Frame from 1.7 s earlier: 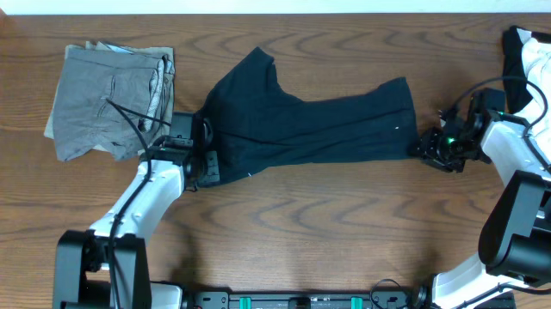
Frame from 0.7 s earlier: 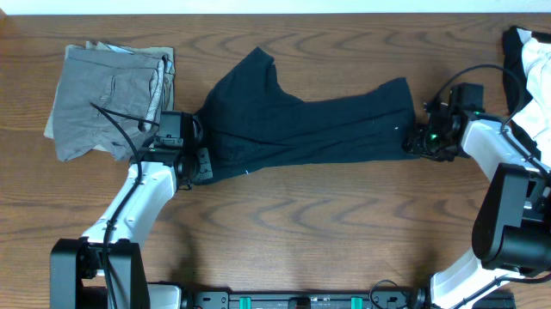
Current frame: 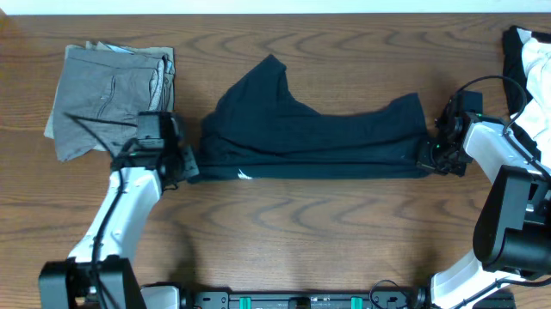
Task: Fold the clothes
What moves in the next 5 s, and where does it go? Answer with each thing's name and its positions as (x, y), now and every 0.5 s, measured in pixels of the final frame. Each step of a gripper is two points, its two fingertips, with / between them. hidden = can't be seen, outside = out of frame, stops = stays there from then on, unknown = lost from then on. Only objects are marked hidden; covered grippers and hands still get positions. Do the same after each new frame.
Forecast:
dark navy T-shirt: (305, 139) (309, 142) (312, 143) (312, 143) (312, 143) (312, 144) (315, 144) (319, 143) stops
robot's left gripper: (183, 166)/(184, 166) (174, 171)/(186, 167) (181, 146)/(198, 143) (225, 70)/(249, 72) (249, 74)/(270, 77) (254, 79)/(255, 80) (235, 83)/(236, 83) (231, 90)/(232, 90) (231, 90)/(232, 90) (231, 91)/(232, 91) (230, 96)/(231, 96)
robot's right gripper: (428, 168)/(428, 168) (428, 171)/(443, 176) (441, 135)/(462, 145) (426, 107)/(445, 118) (421, 117)/(441, 127) (422, 117)/(441, 128) (430, 106)/(448, 114) (422, 101)/(444, 108) (416, 95)/(435, 101) (420, 98)/(420, 98) (439, 91)/(439, 91)

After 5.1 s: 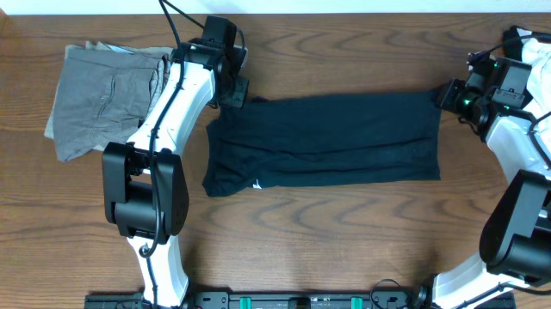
dark navy T-shirt: (321, 142) (320, 154) (319, 161) (319, 161) (318, 162) (322, 162) (330, 160) (320, 159) stops
robot's left gripper: (230, 98)/(230, 98) (222, 129)/(222, 129) (219, 145)/(220, 145) (211, 147)/(226, 150) (211, 143)/(229, 146) (211, 143)/(229, 146) (208, 142)/(225, 145) (187, 133)/(206, 134) (185, 132)/(209, 133) (219, 154)/(243, 148) (247, 168)/(269, 160)
robot's right gripper: (441, 89)/(441, 89) (430, 119)/(430, 119) (446, 141)/(446, 141) (439, 135)/(464, 148) (424, 144)/(450, 154) (423, 161)/(426, 162) (453, 129)/(453, 129) (357, 146)/(357, 146) (323, 148)/(336, 145) (379, 125)/(398, 127) (382, 123)/(399, 126)

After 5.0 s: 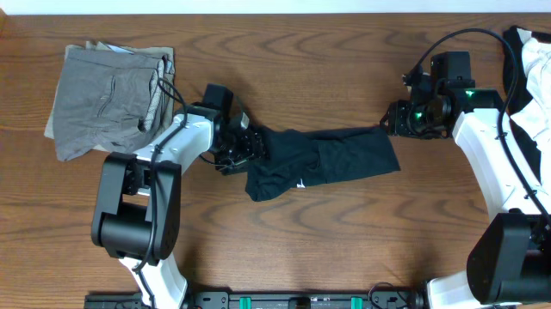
dark navy T-shirt: (316, 159) (321, 158) (283, 172) (274, 167) (288, 175) (285, 173) (285, 173) (285, 173) (285, 173) (297, 170) (305, 166)
robot's left gripper: (247, 168)/(269, 160) (267, 163)/(272, 161) (230, 168)/(230, 168) (264, 156)/(265, 156) (293, 172)/(309, 175) (259, 135)/(264, 136) (218, 131)/(219, 131) (215, 132)/(218, 132) (229, 136)/(234, 136) (232, 136)/(241, 136) (258, 140)/(284, 142)
robot's right gripper: (382, 123)/(399, 126) (383, 125)/(398, 127) (383, 125)/(398, 127) (383, 124)/(397, 126) (383, 125)/(397, 127) (361, 129)/(372, 129) (270, 149)/(276, 143) (329, 148)/(334, 147) (305, 141)/(312, 138) (323, 168)/(331, 166) (331, 154)/(348, 151)

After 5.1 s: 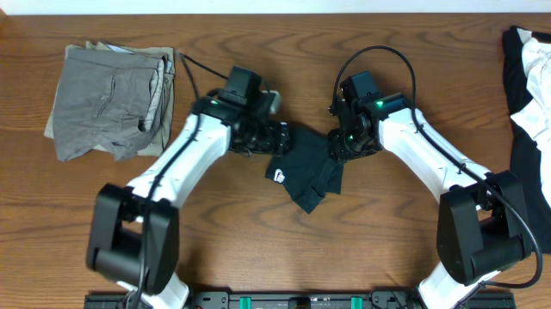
dark navy T-shirt: (306, 165) (307, 164) (257, 143) (174, 109) (129, 91) stops
robot's left gripper: (265, 144)/(293, 146) (292, 154)/(294, 153) (232, 88)/(234, 87) (107, 98)/(111, 94) (68, 118)/(92, 93) (171, 120)/(221, 137) stops
robot's right gripper: (331, 155)/(348, 151) (331, 157)/(347, 154) (346, 132)/(360, 131) (342, 135)/(354, 135) (341, 129)/(358, 129) (367, 107)/(412, 104) (370, 117)/(415, 114) (401, 117)/(456, 109) (403, 175)/(458, 162) (379, 183)/(426, 168) (370, 185)/(414, 169)

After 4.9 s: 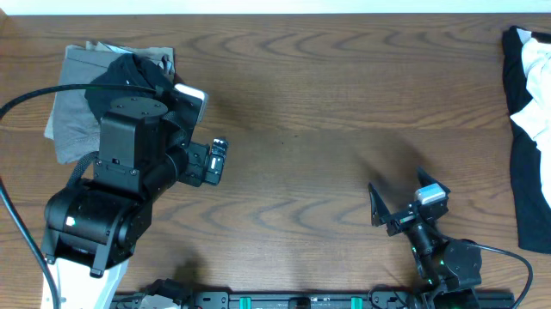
robot's left gripper: (170, 122)/(222, 140) (170, 122)/(222, 140) (170, 122)/(222, 140) (146, 89)/(204, 102) (111, 129)/(174, 135) (123, 164)/(181, 169) (143, 167)/(194, 171) (154, 173)/(201, 177) stops

